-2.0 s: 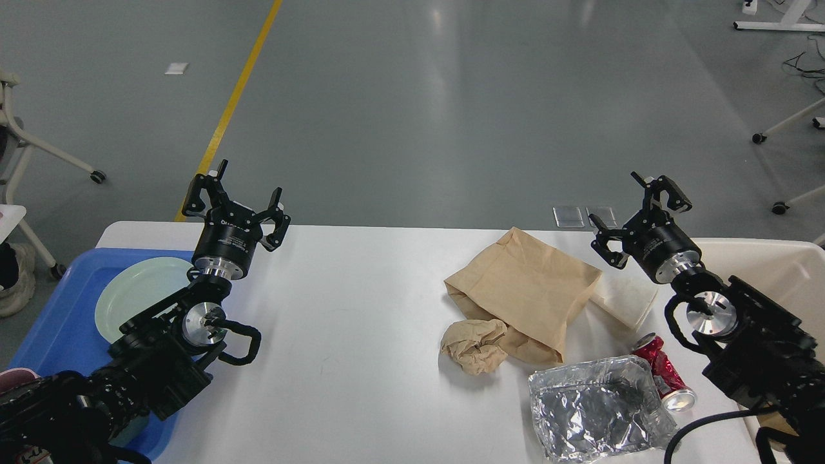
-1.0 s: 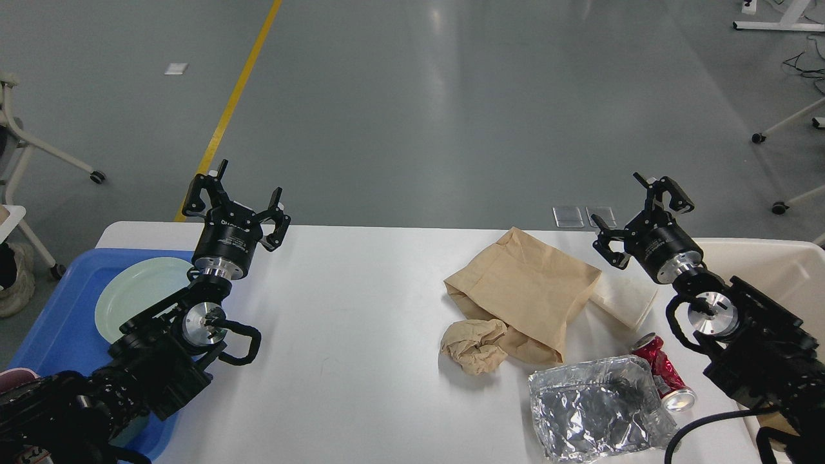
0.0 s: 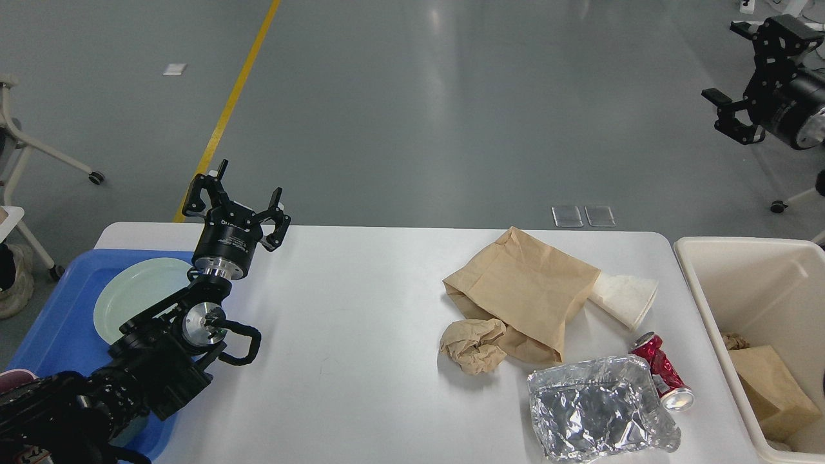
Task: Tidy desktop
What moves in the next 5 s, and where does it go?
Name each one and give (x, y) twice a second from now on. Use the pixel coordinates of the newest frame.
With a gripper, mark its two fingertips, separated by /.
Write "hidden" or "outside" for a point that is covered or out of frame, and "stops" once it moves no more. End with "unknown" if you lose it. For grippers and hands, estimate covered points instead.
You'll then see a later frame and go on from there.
brown paper bag: (523, 294) (523, 294) (523, 294) (523, 294) (523, 294) (523, 294) (523, 294) (521, 293) (532, 270) (582, 174) (735, 162)
robot's right gripper: (728, 23)/(700, 83) outside/(819, 54) (727, 116)/(782, 147) (618, 194)/(672, 211) (588, 271)/(634, 293) (574, 278)/(617, 301) (553, 283)/(591, 305) (559, 297)/(559, 297) (569, 261)/(569, 261) (613, 182)/(613, 182) (776, 120)/(776, 120)

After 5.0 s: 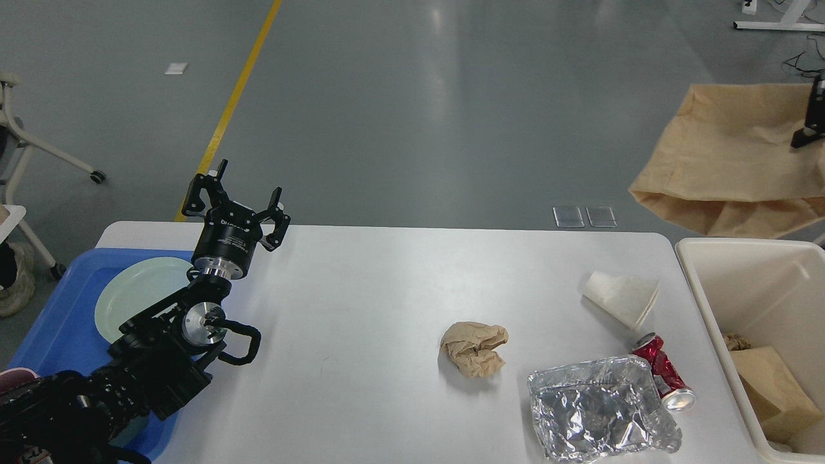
brown paper bag: (734, 161) (806, 197) (800, 274) (765, 351) (755, 358) stops
robot's right gripper: (772, 117)/(772, 117) outside outside outside (822, 280)/outside (751, 170)/(790, 211) (602, 212)/(639, 245) (553, 283)/(596, 307) (523, 313)/(562, 336) (486, 317)/(522, 336) (480, 327)/(515, 347)

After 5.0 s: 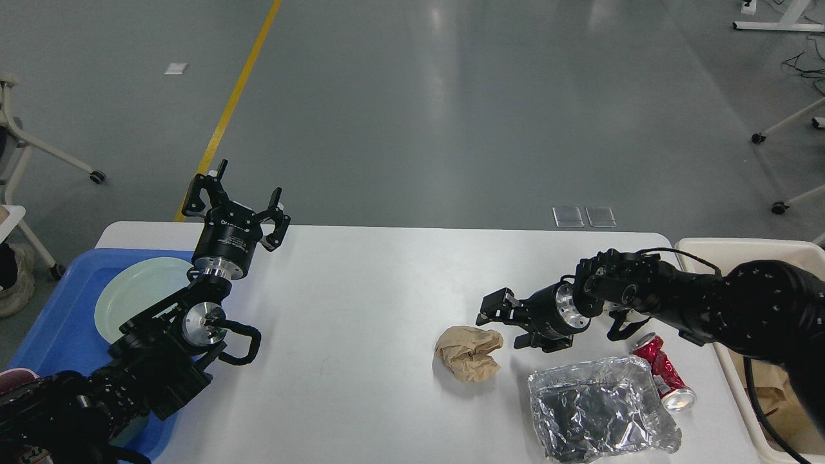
crumpled brown paper ball: (468, 353) (468, 353) (468, 353) (468, 356) (462, 366) (484, 311) (584, 137) (780, 172) (819, 219) hidden hidden
robot's right gripper: (480, 326)/(515, 347) (480, 325)/(516, 345) (475, 329)/(510, 350) (479, 331)/(502, 345) (487, 357)/(487, 357) (500, 315)/(500, 315) (585, 135)/(585, 135) (795, 141)/(795, 141) outside (794, 271)/outside (794, 240)/outside

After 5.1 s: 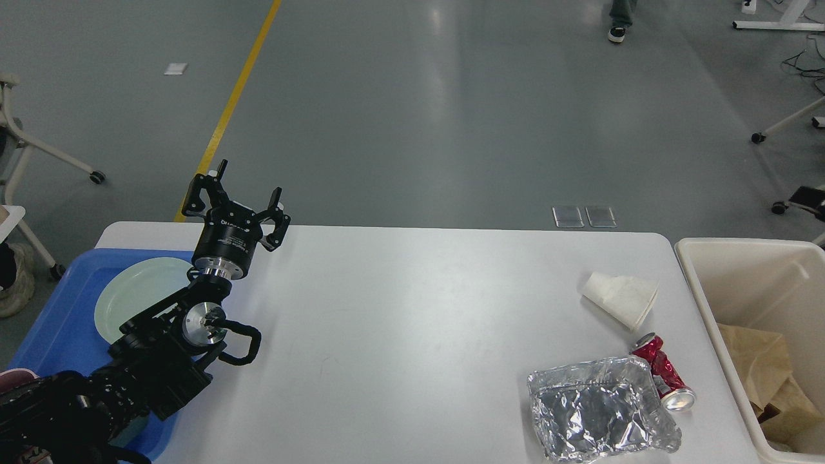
robot's right gripper: (801, 210)/outside (707, 109)/(767, 117) (613, 192)/(661, 160) (535, 280)/(562, 234) (504, 299)/(533, 258) (554, 304)/(583, 265) (560, 309)/(591, 273) (571, 303)/(603, 268) (584, 300)/(618, 267) (583, 307)/(618, 276) (575, 291)/(610, 268)

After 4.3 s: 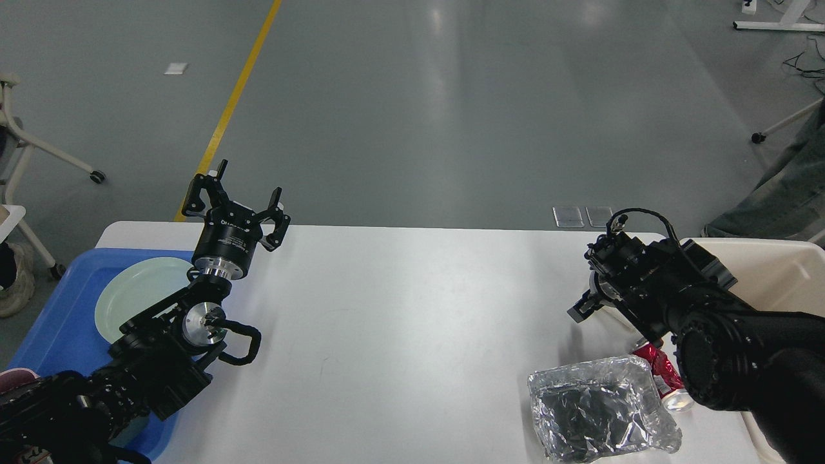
white paper cup: (621, 299) (622, 300) (623, 301) (625, 304) (627, 307) (627, 305) (629, 305) (635, 307) (637, 308) hidden hidden
robot's right gripper: (583, 305)/(619, 275) (578, 295)/(614, 268) (577, 298)/(612, 275) (594, 293)/(602, 288) (595, 299)/(606, 292) (584, 301)/(616, 279) (581, 297)/(614, 274) (585, 298)/(617, 277) (600, 295)/(600, 295) (610, 312)/(610, 312) (568, 291)/(612, 274)

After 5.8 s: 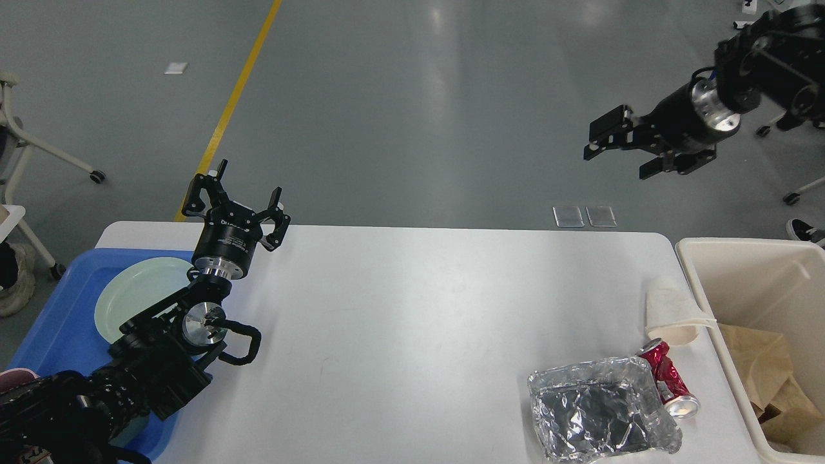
white paper cup: (674, 311) (679, 312) (676, 311) (678, 312) (677, 312) (672, 309) (671, 309) (670, 309) (666, 305) (672, 290) (697, 267)
robot's right gripper: (598, 143)/(649, 161) (713, 130)/(772, 154) (777, 240)/(823, 283) (703, 292)/(737, 334) (679, 301)/(712, 339) (682, 283)/(714, 320) (682, 291)/(714, 329) (664, 279)/(687, 320) (670, 304)/(670, 304) (664, 295)/(664, 295) (703, 256)/(703, 256)

